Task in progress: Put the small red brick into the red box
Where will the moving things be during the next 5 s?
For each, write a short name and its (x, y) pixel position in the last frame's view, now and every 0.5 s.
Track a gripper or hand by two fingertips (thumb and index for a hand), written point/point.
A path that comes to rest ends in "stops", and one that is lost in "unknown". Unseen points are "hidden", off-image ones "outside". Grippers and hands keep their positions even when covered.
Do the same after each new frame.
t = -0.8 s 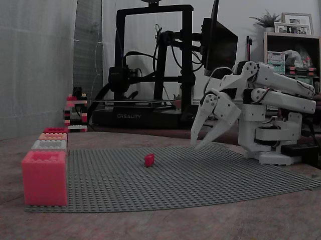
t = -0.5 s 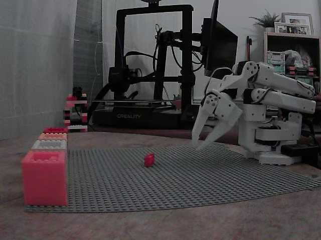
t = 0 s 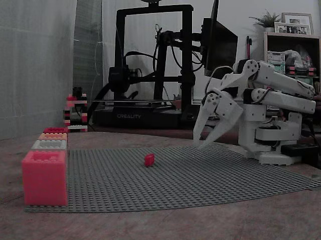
small red brick: (149, 160) (149, 160) (149, 160) (149, 160) (149, 160) (149, 160) (145, 157) (118, 135) (77, 106) (63, 120) hidden
human hand on the left: outside outside outside outside outside (270, 102)/(267, 107) (267, 103)/(265, 106) (263, 96)/(260, 100) (259, 89)/(256, 92) outside outside
human hand on the right: outside outside outside outside outside (303, 80)/(301, 72) (300, 79)/(297, 71) (296, 79)/(293, 71) (288, 79)/(285, 72) (285, 80)/(282, 74) (289, 80)/(285, 73)
gripper: (198, 148)/(198, 148) (198, 148)/(198, 148) (198, 148)/(198, 148) (193, 143)/(187, 138) (175, 145)/(162, 139) (160, 157)/(147, 153) (155, 164)/(149, 163) (113, 135)/(110, 134) (77, 111)/(75, 109) (61, 124)/(59, 121) (58, 127)/(54, 121)

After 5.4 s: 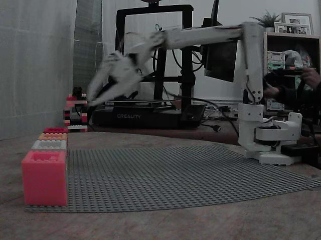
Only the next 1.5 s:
gripper: (90, 105)/(90, 105) (182, 147)/(182, 147) (198, 143)/(198, 143) (197, 142)/(197, 142)

